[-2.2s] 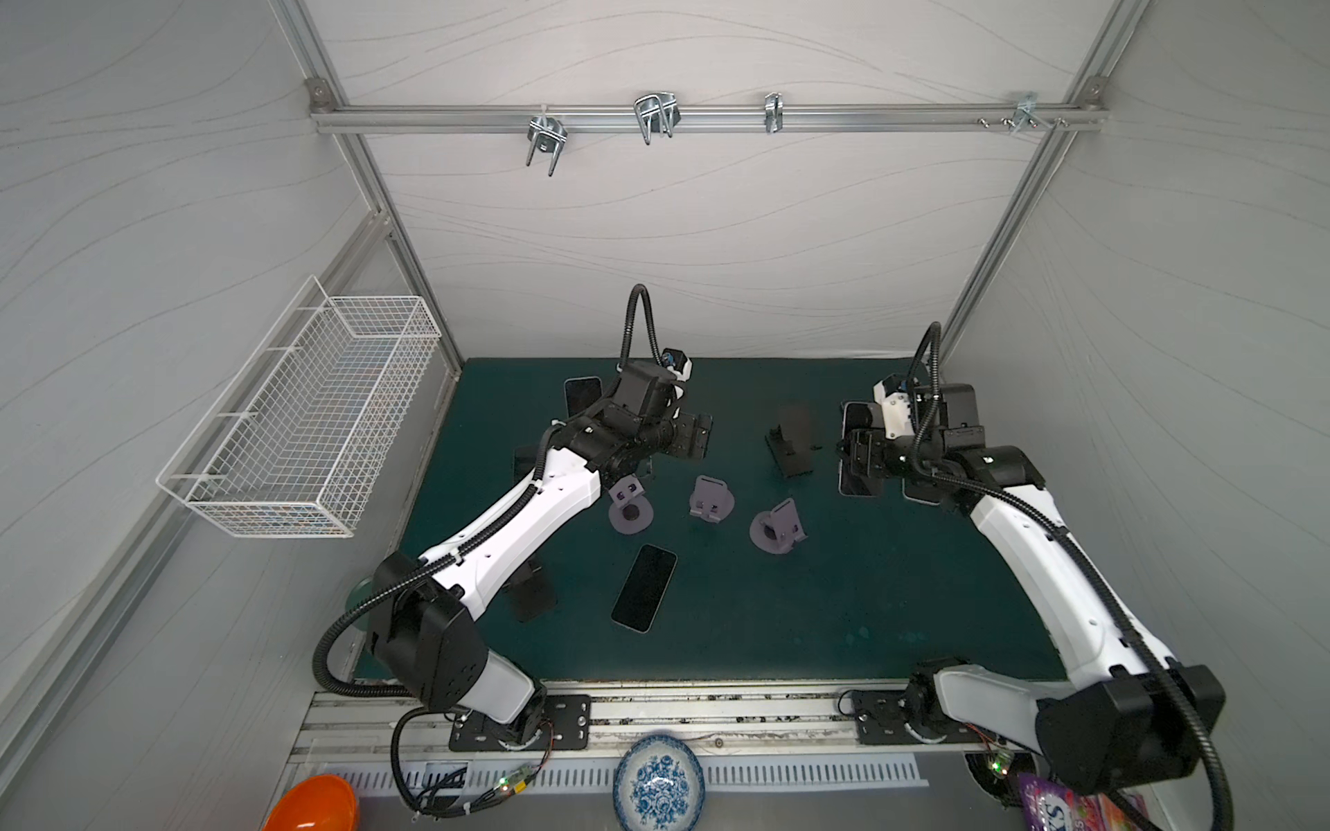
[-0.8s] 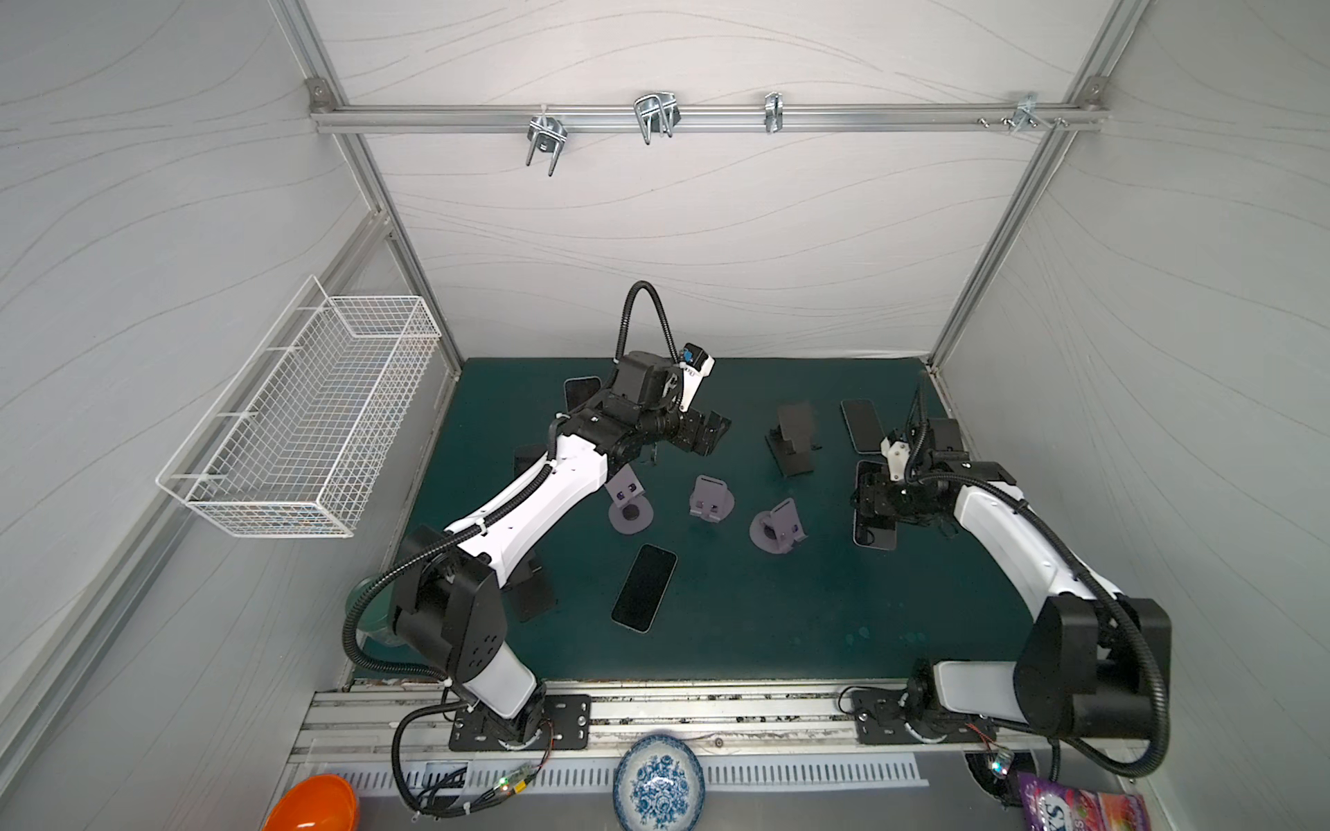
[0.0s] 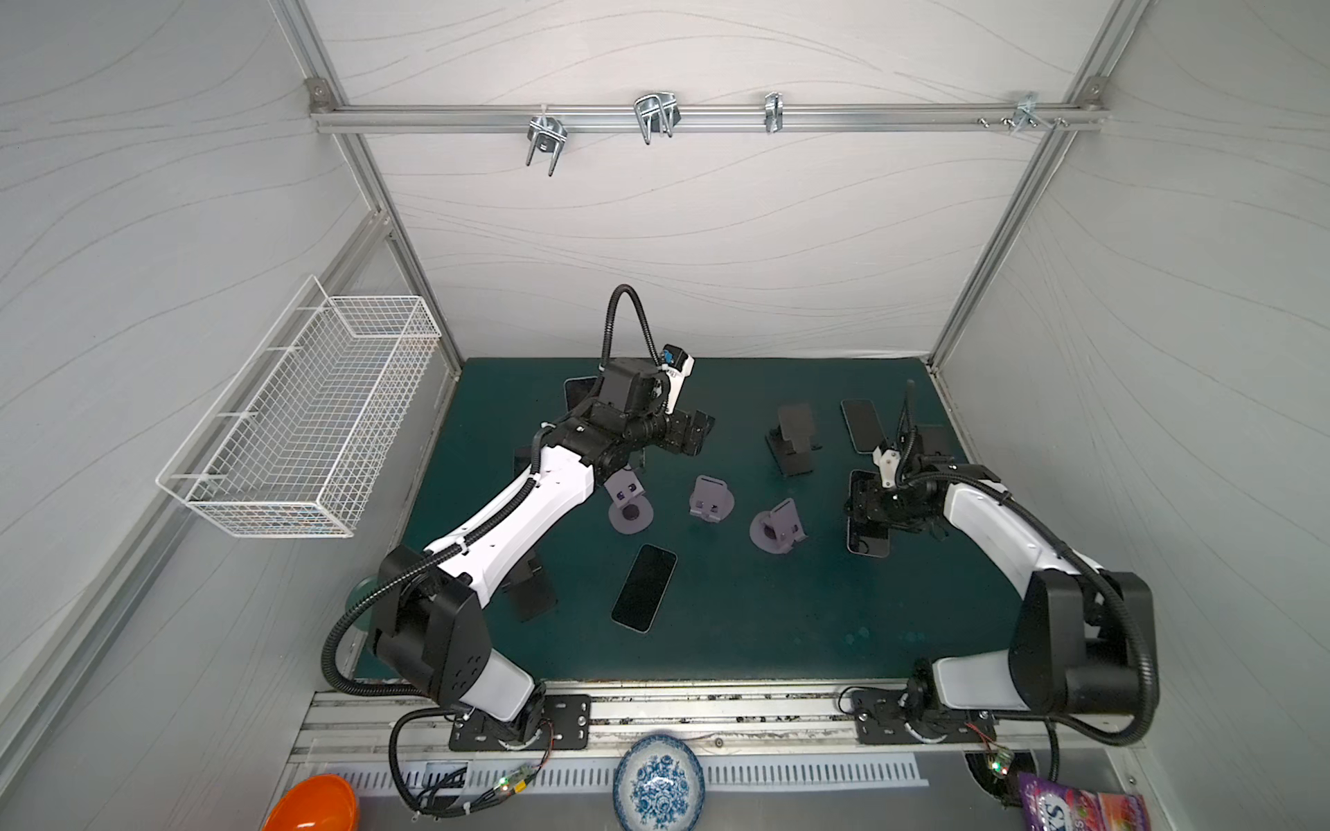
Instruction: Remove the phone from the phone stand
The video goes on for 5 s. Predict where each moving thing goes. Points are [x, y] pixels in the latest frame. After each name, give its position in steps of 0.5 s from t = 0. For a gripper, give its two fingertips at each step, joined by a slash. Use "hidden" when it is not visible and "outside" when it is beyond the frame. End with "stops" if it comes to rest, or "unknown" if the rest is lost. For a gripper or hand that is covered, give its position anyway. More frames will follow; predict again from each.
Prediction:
left gripper: [665, 445]/[698, 453] [659, 453]/[692, 461] [650, 461]/[683, 468] [639, 470]/[672, 477] [631, 475]/[664, 481] [629, 472]/[662, 479] [626, 466]/[659, 474] [615, 449]/[650, 454] [601, 433]/[638, 437] [588, 419]/[628, 420] [587, 407]/[627, 407]
right gripper: [846, 513]/[887, 515] [839, 507]/[879, 509] [839, 504]/[880, 506] [839, 502]/[881, 504] [841, 497]/[882, 499] [845, 489]/[885, 491] [841, 473]/[880, 476] [805, 427]/[840, 434] [749, 411]/[779, 428] [711, 435]/[736, 460] [702, 441]/[729, 466]

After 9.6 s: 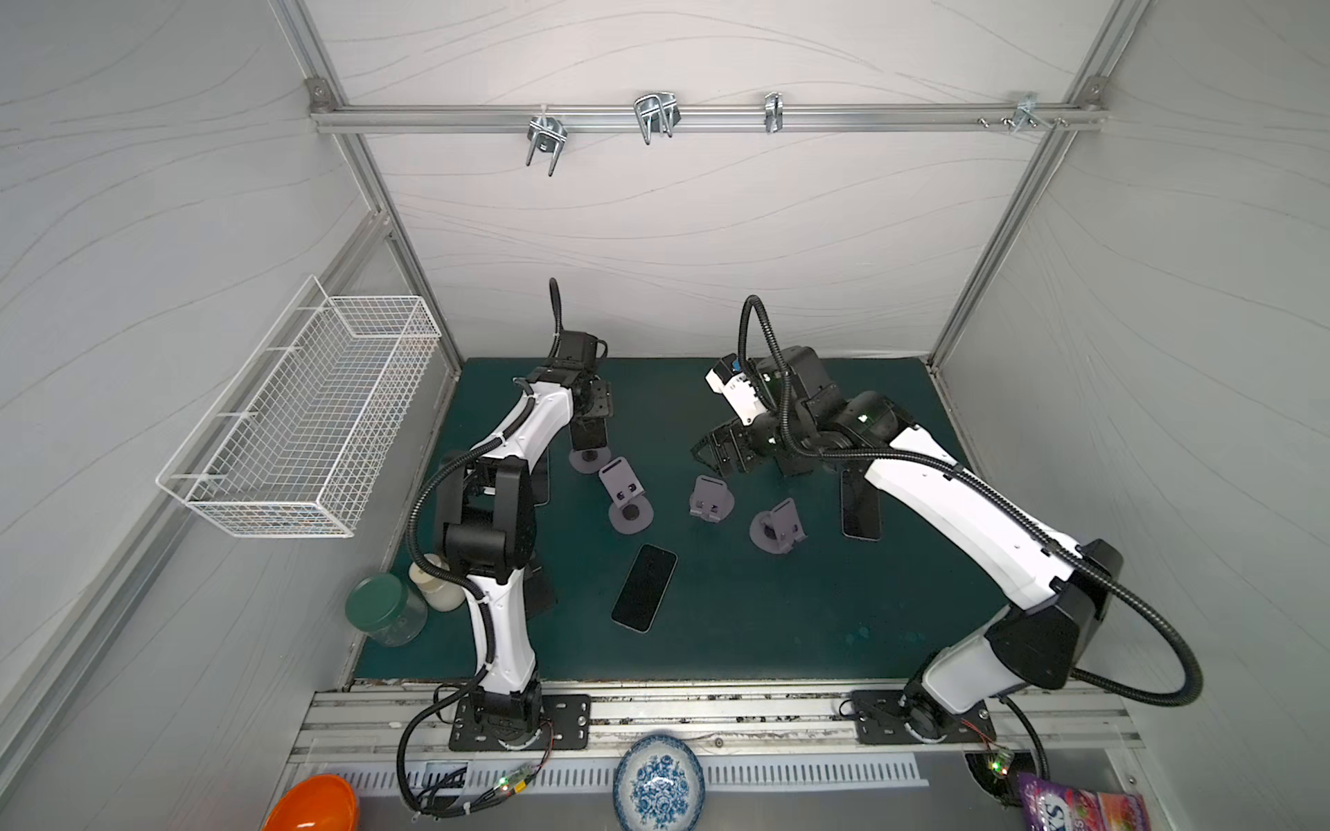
black phone: [586, 413] [586, 413] [586, 413] [587, 414] [588, 415] [588, 409] [586, 397] [611, 382] [636, 384] [660, 393] [676, 412]
left gripper: [569, 415]/[611, 413] [569, 415]/[611, 413] [569, 415]/[611, 413] [567, 416]/[609, 414] [567, 418]/[609, 415] [567, 411]/[609, 409] [565, 401]/[609, 399] [590, 388]/[632, 388] [615, 390]/[655, 390] [641, 399]/[680, 399] [659, 416]/[696, 417]

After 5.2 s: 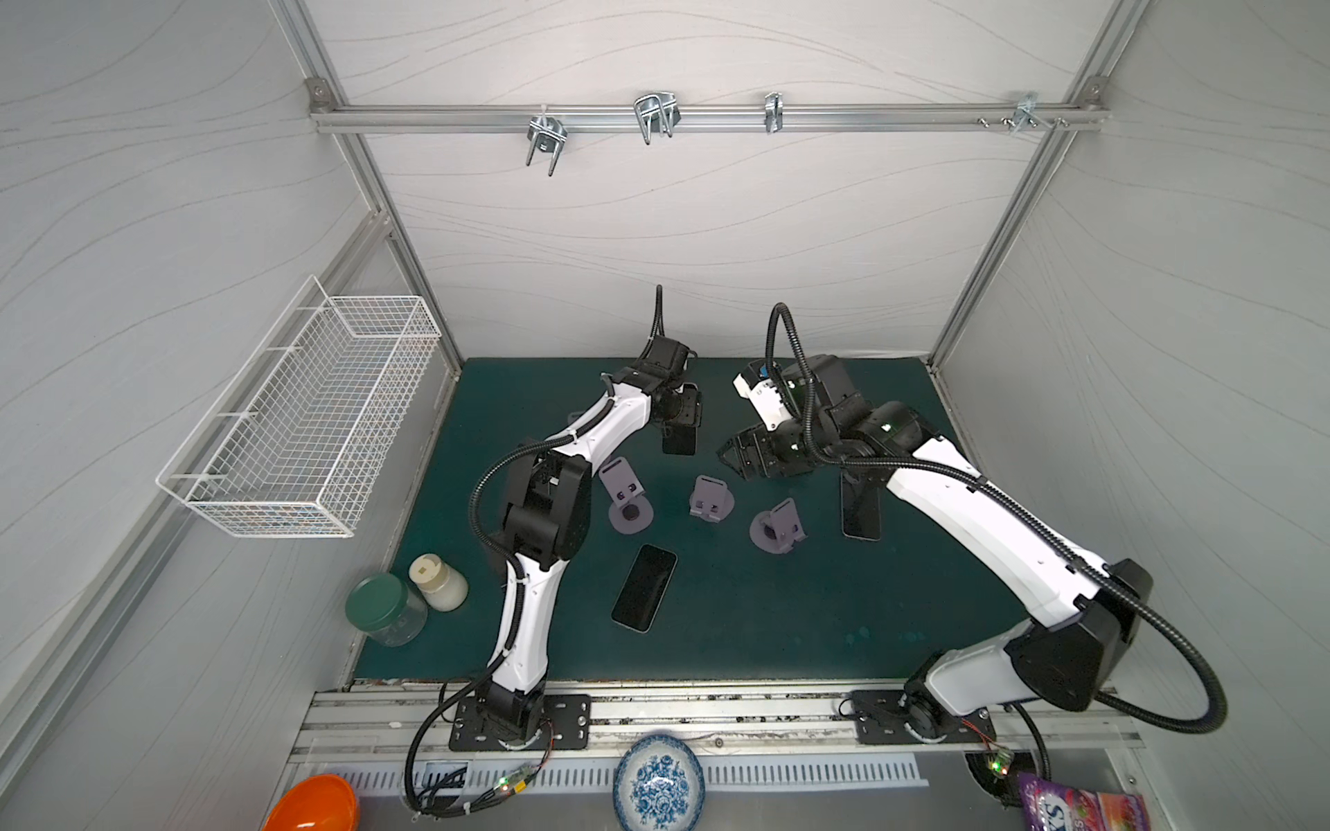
left gripper: [663, 422]/[700, 424] [665, 430]/[702, 432] [667, 430]/[705, 432] [665, 431]/[704, 433] [663, 432]/[703, 434] [660, 415]/[699, 418] [657, 395]/[695, 397] [615, 380]/[653, 381] [548, 414]/[583, 413] [524, 460]/[558, 456] [527, 492]/[561, 485]
right gripper: [719, 453]/[746, 476] [719, 455]/[746, 478] [717, 455]/[744, 478] [718, 455]/[745, 478] [719, 455]/[746, 478] [734, 437]/[761, 458] [752, 414]/[780, 434] [804, 413]/[834, 427] [839, 459]/[872, 466] [841, 480]/[876, 484] [838, 489]/[874, 493]

